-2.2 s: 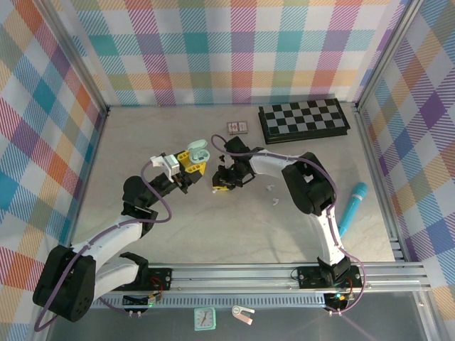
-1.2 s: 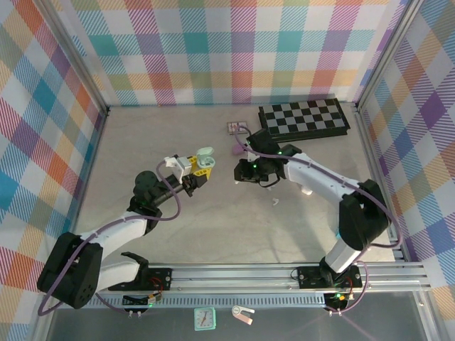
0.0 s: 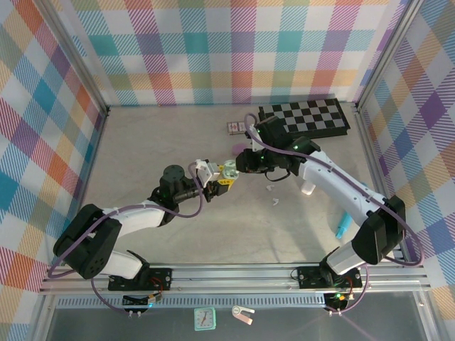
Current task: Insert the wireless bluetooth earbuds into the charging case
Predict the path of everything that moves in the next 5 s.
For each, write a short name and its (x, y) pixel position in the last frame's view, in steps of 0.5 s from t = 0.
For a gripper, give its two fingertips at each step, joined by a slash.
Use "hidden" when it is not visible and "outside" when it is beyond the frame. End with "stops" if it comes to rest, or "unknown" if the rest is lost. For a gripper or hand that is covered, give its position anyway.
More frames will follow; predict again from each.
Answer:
robot's right gripper: (237, 166)/(241, 166) (237, 167)/(241, 167) (238, 168)/(242, 168) (237, 168)/(241, 168) (235, 170)/(240, 169) (235, 170)/(240, 170) (235, 170)/(241, 169) (235, 169)/(240, 169) (232, 168)/(245, 166) (234, 152)/(252, 154) (233, 156)/(251, 159)

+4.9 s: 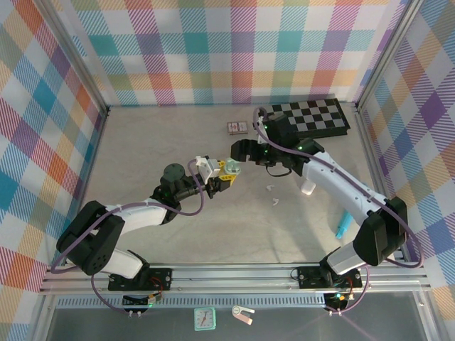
mint green charging case: (232, 167) (232, 163) (230, 154) (230, 152) (236, 158) (243, 165) (249, 170) stops
robot's left gripper: (231, 167)/(235, 174) (230, 163)/(234, 170) (230, 153)/(234, 160) (230, 151)/(234, 158) (225, 148)/(237, 168) (215, 169)/(229, 190) (214, 172)/(227, 194) (215, 174)/(228, 195) stops
robot's right gripper: (232, 154)/(250, 157) (236, 156)/(249, 163) (232, 151)/(235, 161) (230, 148)/(231, 152) (233, 154)/(234, 158) (247, 159)/(250, 163) (245, 165)/(249, 168) (255, 160)/(270, 167) (294, 179)/(312, 188) (299, 186)/(313, 194) (300, 188)/(312, 195)

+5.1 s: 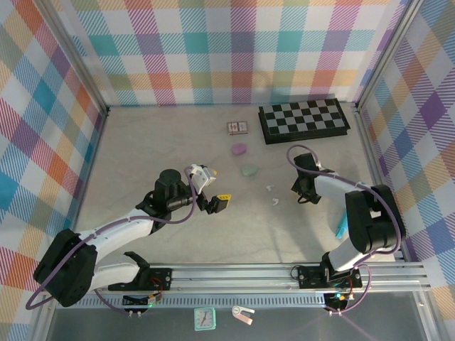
white charging case: hidden hidden (282, 171) (269, 171) (261, 170) (260, 169) (258, 167) (247, 156) (247, 152) (247, 152) (246, 157)
robot's left gripper: (217, 174)/(230, 195) (217, 174)/(230, 195) (211, 160)/(229, 172) (220, 157)/(236, 155) (243, 171)/(253, 167) (254, 170)/(259, 167) (254, 171)/(256, 170) (243, 156)/(244, 157) (243, 150)/(243, 152) (243, 151)/(243, 153) (242, 154)/(241, 168)
robot's right gripper: (301, 188)/(312, 195) (299, 187)/(309, 191) (278, 178)/(288, 178) (262, 179)/(272, 174) (257, 181)/(267, 175) (255, 178)/(264, 172) (252, 179)/(266, 170) (263, 163)/(270, 160) (255, 155)/(255, 151) stops

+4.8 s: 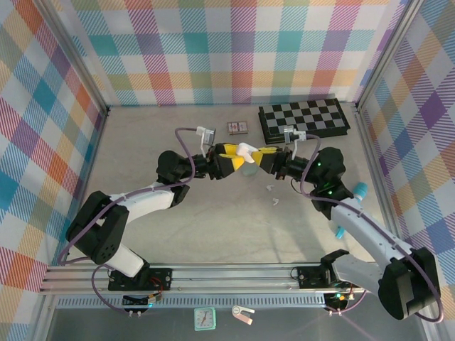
white charging case: (247, 153) (245, 163) (243, 169) (242, 171) (240, 174) (238, 178) (236, 180) stops
robot's left gripper: (245, 150)/(243, 159) (240, 160)/(241, 178) (242, 174)/(243, 186) (243, 177)/(243, 181) (243, 178)/(243, 182) (240, 182)/(240, 186) (236, 185)/(238, 189) stops
robot's right gripper: (253, 154)/(254, 153) (251, 162)/(252, 159) (247, 172)/(248, 169) (246, 173)/(247, 170) (246, 172)/(249, 164) (247, 163)/(255, 151) (278, 158)/(291, 160) (277, 186)/(286, 189) (273, 194)/(280, 197) (273, 199)/(279, 201) (274, 199)/(278, 201)

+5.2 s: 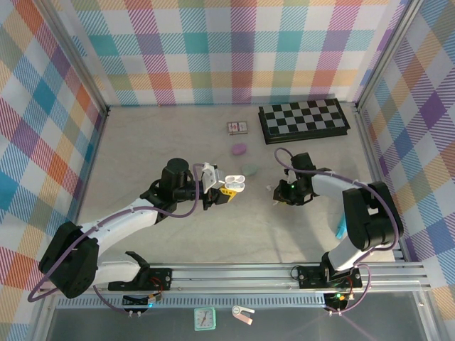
white earbud: (277, 202) hidden hidden (247, 173) (244, 176) stops
robot's left gripper: (235, 188)/(236, 192) (236, 189)/(237, 193) (239, 186)/(241, 191) (243, 185)/(244, 189) (243, 186)/(244, 190) (243, 186)/(244, 190) (243, 184)/(244, 188) (242, 184)/(243, 188) (239, 185)/(240, 189) stops
robot's right gripper: (275, 199)/(278, 200) (273, 188)/(276, 188) (263, 175)/(266, 173) (250, 171)/(253, 168) (248, 174)/(250, 171) (248, 175)/(250, 172) (247, 179)/(249, 175) (250, 182)/(257, 171) (276, 161)/(287, 159) (267, 175)/(278, 177) (262, 181)/(270, 183)

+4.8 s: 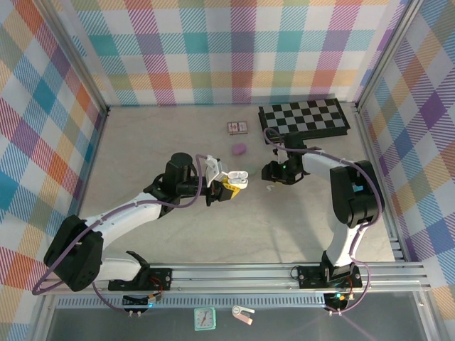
robot's right gripper: (263, 178)/(272, 180) (264, 188)/(271, 189) (266, 191)/(270, 192) (272, 192)/(275, 192) (287, 190)/(290, 189) (280, 192)/(285, 190) (278, 181)/(289, 181) (278, 181)/(284, 186) (277, 179)/(282, 184) stops

